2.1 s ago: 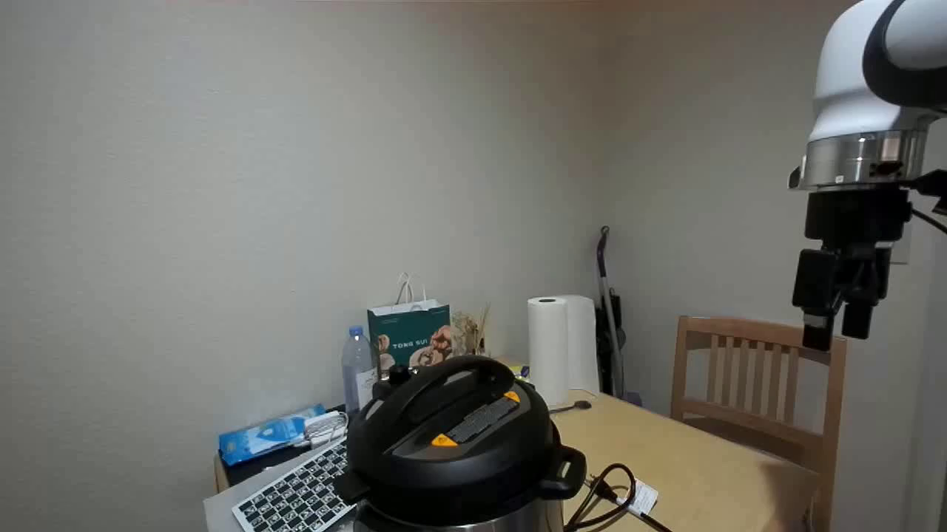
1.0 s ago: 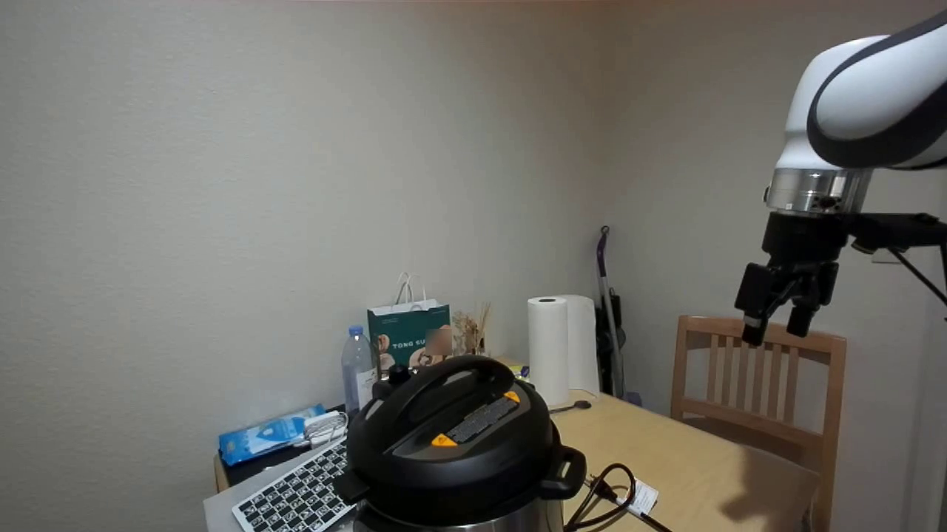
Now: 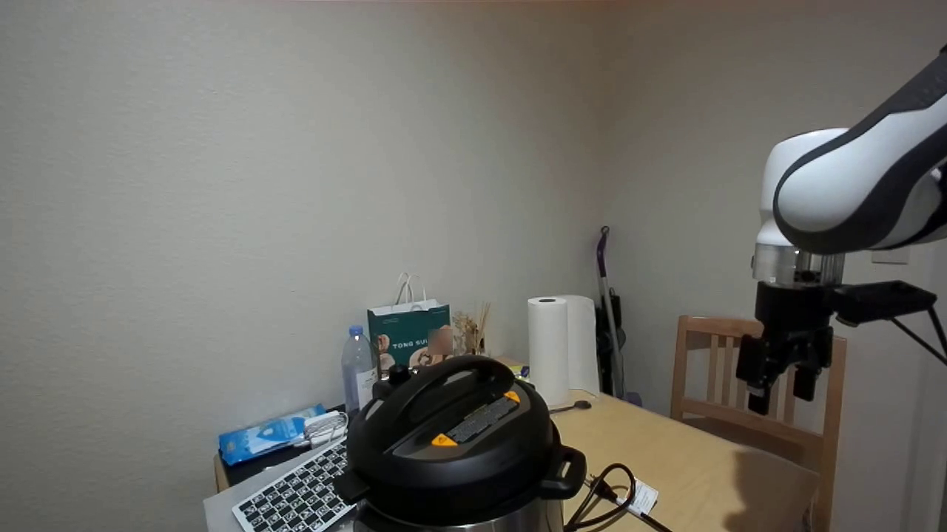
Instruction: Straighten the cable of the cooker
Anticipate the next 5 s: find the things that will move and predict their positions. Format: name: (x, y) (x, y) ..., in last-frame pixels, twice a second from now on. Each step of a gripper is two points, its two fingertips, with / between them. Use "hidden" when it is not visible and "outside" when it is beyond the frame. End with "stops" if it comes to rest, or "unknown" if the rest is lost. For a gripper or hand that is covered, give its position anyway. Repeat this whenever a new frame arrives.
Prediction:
gripper: (803, 398)/(761, 410) (796, 409)/(756, 425) (794, 415)/(757, 433) (792, 445)/(764, 474) (787, 456)/(758, 484) (766, 517)/outside (747, 518)/outside (691, 524)/outside (677, 511)/outside (632, 480)/(600, 502) (625, 489)/(593, 513)

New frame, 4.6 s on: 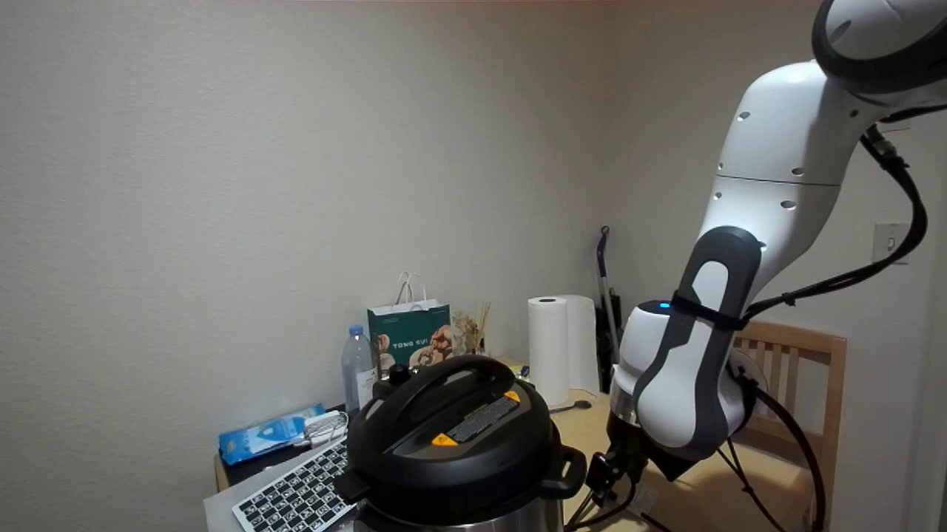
black power cable: (616, 502) (616, 502) (616, 502) (616, 502) (616, 502) (622, 502) (639, 496) (641, 485) (640, 476) (642, 465) (645, 454)
gripper: (632, 480)/(599, 502) (627, 487)/(595, 511) (662, 488)/(625, 509) (668, 500)/(631, 522) (673, 524)/outside (672, 525)/(662, 531) (669, 499)/(669, 499) (684, 437)/(684, 437) (675, 440)/(675, 440) (694, 379)/(694, 379) (705, 367)/(705, 367)

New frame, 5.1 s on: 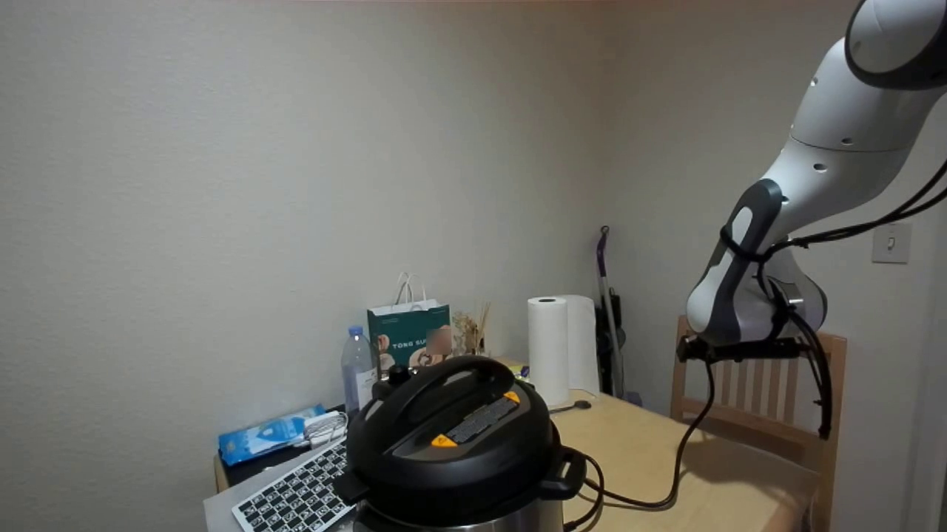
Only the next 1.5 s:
black power cable: (645, 454) (641, 436) (645, 418) (637, 464)
gripper: (705, 367)/(705, 367) (699, 328)/(699, 328) (718, 289)/(718, 289) (732, 298)/(717, 291)

